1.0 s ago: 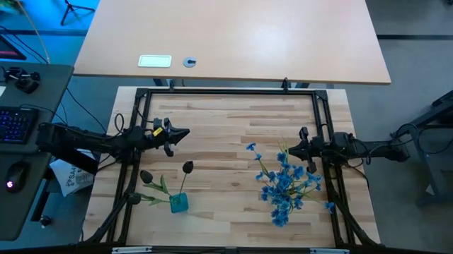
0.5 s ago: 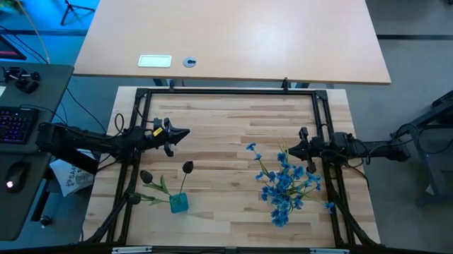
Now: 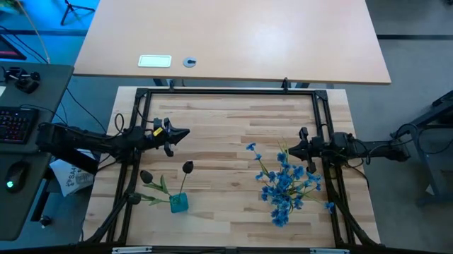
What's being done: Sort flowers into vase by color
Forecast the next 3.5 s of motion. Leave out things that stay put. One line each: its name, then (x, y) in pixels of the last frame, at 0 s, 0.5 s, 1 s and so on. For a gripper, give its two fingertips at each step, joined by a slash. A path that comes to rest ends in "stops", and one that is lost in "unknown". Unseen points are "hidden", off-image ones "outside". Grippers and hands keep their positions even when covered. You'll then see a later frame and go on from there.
robot's left gripper: (190, 131)/(190, 131) (182, 138)/(182, 138) (178, 143)/(178, 143) stops

